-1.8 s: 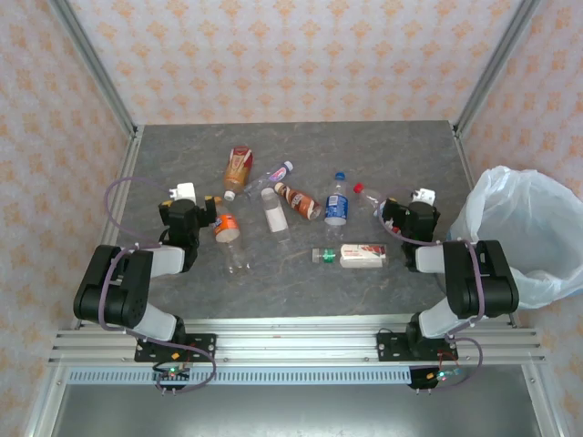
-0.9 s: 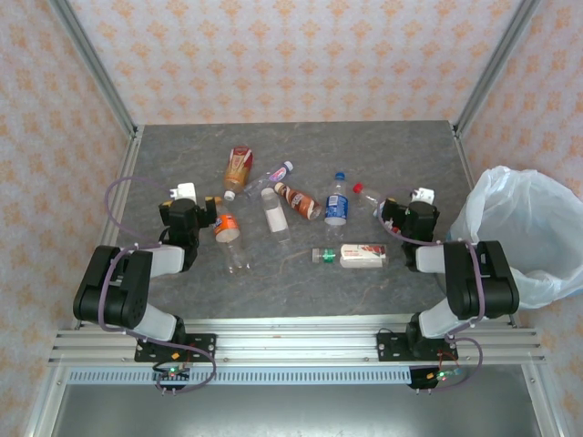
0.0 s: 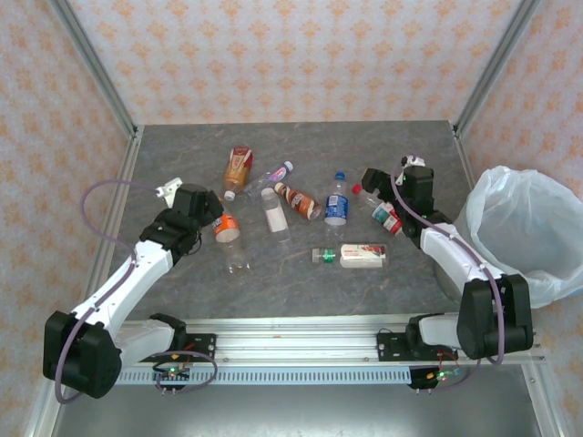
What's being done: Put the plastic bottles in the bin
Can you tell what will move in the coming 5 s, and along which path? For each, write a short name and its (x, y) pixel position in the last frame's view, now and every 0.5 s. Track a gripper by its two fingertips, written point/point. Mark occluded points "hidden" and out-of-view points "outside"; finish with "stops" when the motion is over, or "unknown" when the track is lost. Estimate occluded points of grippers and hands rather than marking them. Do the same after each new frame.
clear bottle with orange label: (230, 239) (230, 239) (230, 239) (232, 234) (236, 226) (260, 206) (291, 198) (313, 200) (323, 199) (401, 189) (481, 183)
robot's left gripper: (177, 216)/(208, 200) (212, 253)/(242, 239) (220, 259)/(245, 250) (228, 255)/(248, 250) (227, 252)/(247, 250) (249, 239)/(268, 239) (291, 223)/(308, 230) (300, 226)/(316, 235) (295, 219)/(321, 233) (262, 210)/(293, 217) (256, 209)/(287, 212)
robot's right gripper: (371, 173)/(398, 183) (364, 174)/(389, 186) (362, 180)/(387, 193) (362, 180)/(387, 193) (359, 179)/(384, 192) (343, 166)/(363, 179) (301, 152)/(321, 159) (312, 157)/(320, 161) (325, 153)/(333, 156) (421, 135)/(434, 138) (533, 137)/(550, 145)

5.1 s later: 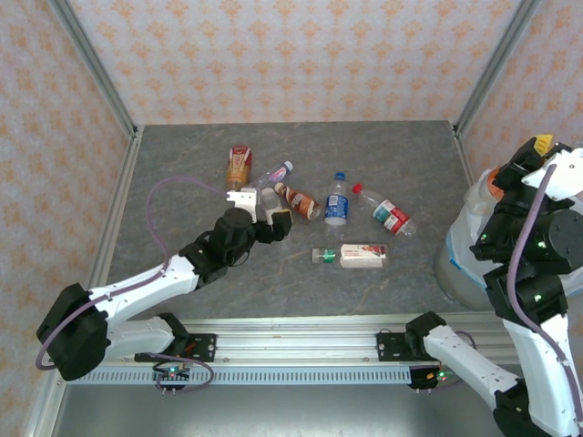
clear bottle with orange label: (496, 182) hidden hidden hidden (489, 232) stops
clear bottle with white label: (275, 216) (275, 216) (275, 216) (275, 216) (275, 216) (275, 216) (275, 216) (273, 213) (271, 210) (273, 206) (296, 196)
robot's left gripper: (255, 208)/(286, 211) (254, 209)/(284, 211) (248, 211)/(279, 211) (240, 219)/(271, 213) (248, 221)/(279, 214) (259, 229)/(291, 225) (264, 233)/(294, 230) (272, 238)/(293, 236) (275, 239)/(290, 239) (268, 232)/(283, 231) (289, 219)/(301, 222)
robot's right gripper: (546, 136)/(563, 145) (561, 155)/(574, 166) (513, 175)/(545, 194) (476, 171)/(517, 189) (427, 161)/(469, 169) (357, 171)/(392, 169) (348, 159)/(379, 163) (347, 160)/(378, 166) (347, 163)/(378, 169) (347, 166)/(379, 173) (333, 157)/(360, 165)

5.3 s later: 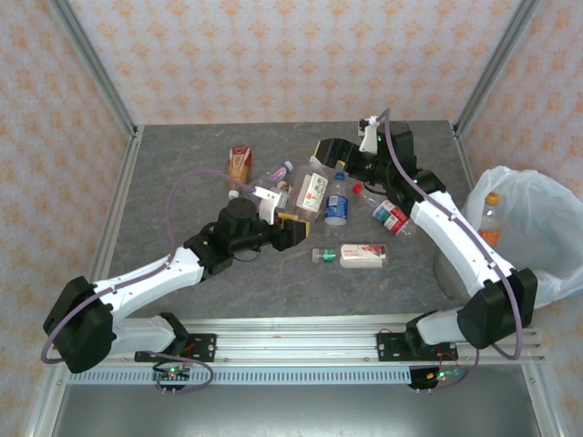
clear bottle with white label: (310, 190) (314, 193) (315, 193) (323, 193) (340, 191) (376, 186) (442, 179) (507, 172) (547, 168) hidden hidden
robot's left gripper: (298, 219)/(309, 224) (301, 220)/(311, 227) (300, 219)/(311, 226) (293, 213)/(316, 226) (277, 208)/(304, 215) (243, 208)/(275, 205) (237, 210)/(268, 204) (239, 212)/(271, 207) (244, 215)/(275, 211) stops
robot's right gripper: (318, 150)/(340, 159) (312, 155)/(322, 162) (312, 156)/(320, 161) (325, 158)/(334, 163) (346, 153)/(356, 158) (374, 145)/(386, 149) (433, 146)/(447, 151) (503, 140)/(522, 149) (555, 150)/(575, 163) (548, 163)/(564, 173) (506, 188)/(520, 196)

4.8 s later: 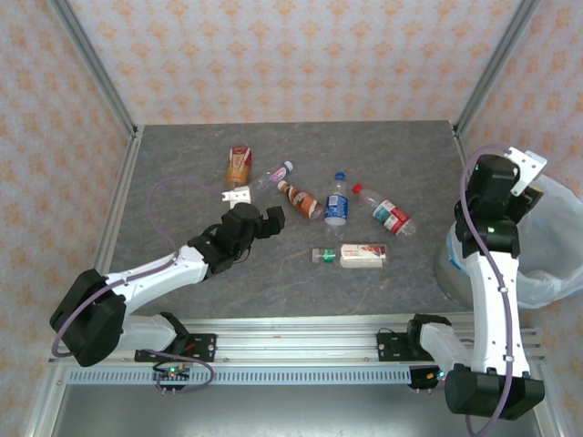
bottle with blue label and cap: (336, 207) (336, 207) (336, 207) (336, 207) (336, 207) (336, 207) (336, 203) (335, 184) (335, 165) (334, 149) (334, 149)
clear bottle with red cap: (385, 212) (385, 212) (385, 212) (385, 212) (385, 212) (385, 212) (385, 212) (385, 211) (385, 210) (384, 210) (373, 209)
bin with white liner: (516, 239) (506, 236) (494, 234) stops
robot's right gripper: (519, 181)/(534, 190) (487, 191)/(501, 198) (471, 186)/(486, 194) (476, 181)/(500, 195) (471, 166)/(502, 182) (426, 159)/(459, 166) (354, 209)/(381, 190) (352, 251)/(371, 226) (352, 270)/(365, 242) (349, 272)/(359, 246) (350, 272)/(356, 253)

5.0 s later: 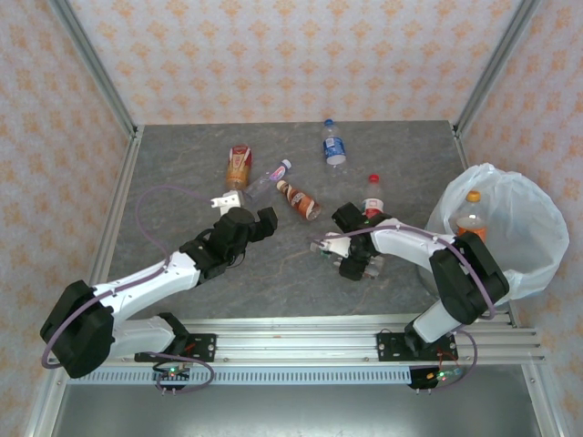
clear bottle with green neck band: (348, 257) (347, 255) (346, 235) (354, 208) (381, 177) (442, 158) (495, 177) hidden hidden hidden hidden
robot's left gripper: (238, 220)/(268, 211) (238, 220)/(268, 212) (238, 221)/(268, 213) (243, 219)/(273, 210) (246, 218)/(276, 210) (249, 219)/(279, 211) (254, 215)/(284, 208) (260, 211)/(290, 204) (260, 214)/(289, 206) (258, 214)/(287, 204) (244, 212)/(272, 200)
robot's right gripper: (350, 272)/(356, 253) (349, 268)/(355, 252) (346, 251)/(353, 235) (341, 214)/(354, 199) (365, 177)/(384, 169) (428, 160)/(452, 158) (491, 181)/(515, 187) (507, 201)/(536, 215) (506, 200)/(543, 219) (493, 198)/(536, 218) (466, 174)/(506, 193)

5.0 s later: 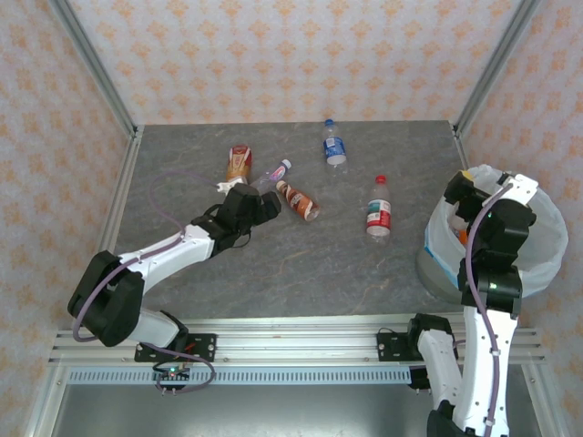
red and gold bottle: (238, 170) (238, 170) (238, 170) (238, 170) (238, 170) (237, 170) (233, 174) (227, 173) (257, 173) (291, 180) (304, 182)
robot's left gripper: (244, 212)/(272, 200) (222, 216)/(250, 202) (213, 199)/(242, 189) (219, 191)/(240, 186) (227, 198)/(242, 195) (231, 198)/(240, 196) (228, 202)/(237, 201) (220, 208)/(229, 206) (251, 208)/(260, 208) (283, 215)/(291, 218) (292, 214)/(300, 218)
robot's right gripper: (467, 174)/(507, 194) (409, 166)/(444, 173) (346, 178)/(382, 170) (335, 185)/(370, 177) (338, 184)/(373, 177) (339, 185)/(374, 178) (336, 186)/(371, 178) (328, 178)/(360, 179) (312, 158)/(339, 165) (303, 158)/(326, 170) (297, 158)/(318, 170)

